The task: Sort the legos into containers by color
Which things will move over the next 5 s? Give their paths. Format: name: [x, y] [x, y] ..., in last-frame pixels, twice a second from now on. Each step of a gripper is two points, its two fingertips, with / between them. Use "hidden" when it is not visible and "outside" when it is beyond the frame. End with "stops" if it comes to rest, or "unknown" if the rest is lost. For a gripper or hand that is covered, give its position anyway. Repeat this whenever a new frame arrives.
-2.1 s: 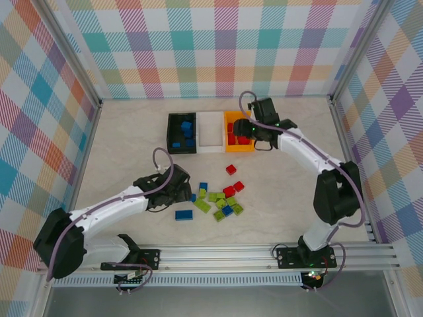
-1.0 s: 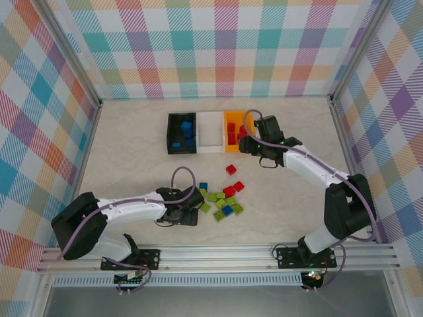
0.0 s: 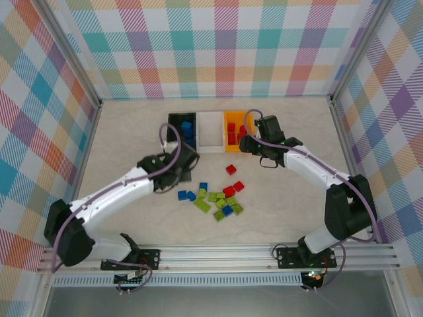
robot's left gripper: [175, 171]/[181, 171] [178, 131]/[183, 130] [175, 131]/[191, 129] [172, 155]/[197, 152] [152, 185]/[176, 177] [152, 189]/[175, 181] [153, 193]/[176, 185] [167, 195]/[179, 193] [171, 196]/[186, 195] [174, 196]/[191, 194] [177, 195]/[185, 195]
robot's right gripper: [243, 144]/[255, 146] [242, 145]/[255, 147] [240, 153]/[253, 155] [228, 169]/[241, 168] [226, 170]/[235, 168] [230, 149]/[237, 148] [234, 126]/[243, 127] [236, 125]/[248, 126] [239, 134]/[251, 135] stops

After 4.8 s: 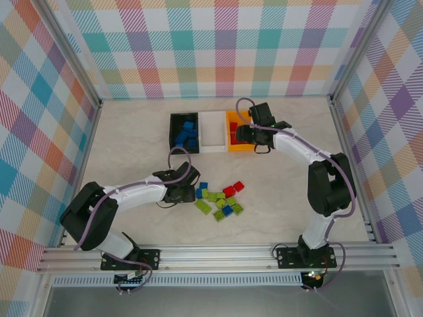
robot's left gripper: [175, 196]/[189, 195] [178, 193]/[183, 193] [177, 129]/[181, 128] [179, 123]/[183, 122] [172, 125]/[191, 124] [175, 148]/[201, 146] [161, 172]/[186, 168] [158, 176]/[183, 172] [158, 176]/[183, 172] [158, 176]/[183, 172] [154, 184]/[179, 180]
robot's right gripper: [239, 136]/[252, 137] [239, 136]/[252, 137] [241, 140]/[253, 142] [240, 153]/[252, 154] [230, 170]/[243, 169] [237, 211]/[249, 207] [236, 215]/[248, 210] [235, 214]/[247, 208] [231, 207]/[241, 201] [235, 208]/[242, 205] [216, 140]/[223, 139]

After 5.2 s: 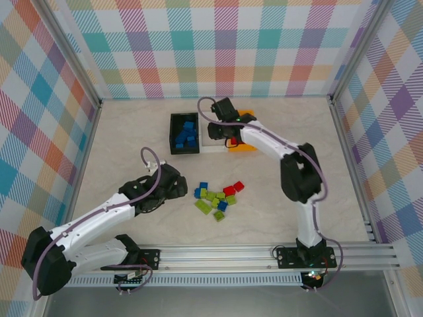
long green lego brick: [203, 207] [203, 207] [203, 207] hidden hidden hidden hidden hidden [216, 137] [218, 139] [219, 141]
small green lego brick: [219, 215] [219, 215] [219, 215] [252, 224] [259, 226] stops
robot's left gripper: [156, 188]/[180, 183] [165, 195]/[187, 191] [185, 198]/[205, 200] [188, 205]/[209, 210] [192, 203]/[212, 211] [197, 204]/[211, 210] [191, 185]/[206, 189] [202, 132]/[216, 132] [206, 127]/[223, 128] [212, 137]/[237, 139] [187, 175]/[212, 176]
robot's right gripper: [212, 132]/[219, 130] [206, 132]/[217, 131] [220, 137]/[232, 136] [229, 154]/[241, 152] [230, 151]/[242, 150] [231, 151]/[244, 150] [236, 153]/[248, 152] [242, 154]/[254, 154] [246, 164]/[260, 164] [248, 177]/[262, 178] [251, 220]/[265, 220]

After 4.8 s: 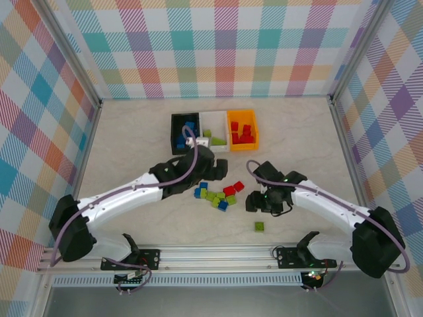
small green lego brick: [259, 227] [259, 227] [260, 227] hidden hidden hidden [209, 141] stops
robot's left gripper: [197, 161]/[222, 163] [182, 179]/[206, 179] [180, 181]/[204, 181] [178, 183]/[203, 183] [169, 183]/[195, 182] [169, 189]/[194, 188] [173, 189]/[197, 189] [173, 189]/[197, 189] [172, 188]/[196, 188] stops
robot's right gripper: [250, 209]/[264, 210] [253, 228]/[268, 228] [253, 230]/[264, 230] [248, 215]/[255, 214] [214, 141]/[221, 141] [205, 129]/[217, 130] [223, 149]/[235, 149] [237, 186]/[249, 186] [236, 193]/[250, 191] [233, 188]/[245, 186] [239, 176]/[246, 175]

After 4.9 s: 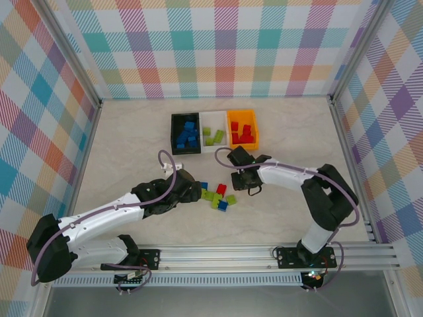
red lego brick: [221, 190] [221, 190] [221, 190] [221, 190] [221, 190] hidden hidden hidden hidden hidden [237, 134]
robot's left gripper: [170, 187]/[194, 186] [170, 188]/[195, 187] [181, 184]/[205, 186] [207, 176]/[227, 183] [212, 179]/[227, 187] [213, 184]/[228, 193] [215, 188]/[224, 194] [219, 181]/[226, 184] [237, 125]/[245, 126] [233, 126]/[249, 127] [212, 134]/[236, 132]
robot's right gripper: [238, 184]/[245, 183] [235, 130]/[242, 130] [234, 127]/[246, 128] [249, 146]/[261, 148] [253, 147]/[266, 150] [253, 147]/[266, 150] [254, 148]/[267, 151] [262, 150]/[275, 154] [264, 154]/[278, 157] [262, 159]/[276, 163] [239, 174]/[252, 174]

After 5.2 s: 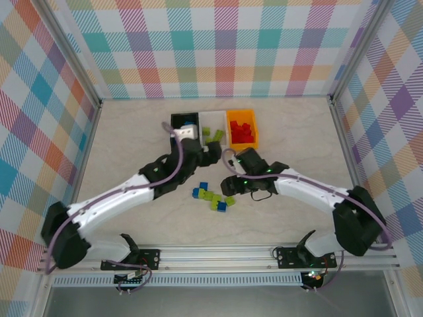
small blue lego brick: [221, 207] [221, 207] [215, 202] [213, 199] stops
small green lego brick: [229, 200] hidden hidden hidden hidden hidden hidden [219, 133] stops
small green lego brick: [214, 205] [214, 205] [208, 203] [204, 203] [204, 203] [204, 203] [204, 203] hidden hidden hidden hidden
robot's left gripper: [191, 147]/[215, 144] [157, 172]/[181, 166] [154, 175]/[178, 168] [152, 175]/[176, 168] [153, 177]/[178, 171] [159, 184]/[183, 180] [171, 191]/[193, 190] [192, 198]/[209, 201] [195, 201]/[206, 204] [197, 201]/[203, 203] [204, 165]/[211, 166]
robot's right gripper: [225, 189]/[237, 185] [232, 207]/[245, 202] [225, 205]/[237, 200] [226, 202]/[233, 199] [221, 164]/[227, 162] [210, 132]/[217, 131] [210, 130]/[223, 129] [226, 158]/[240, 156] [228, 155]/[241, 154] [228, 154]/[242, 153] [234, 154]/[247, 154]

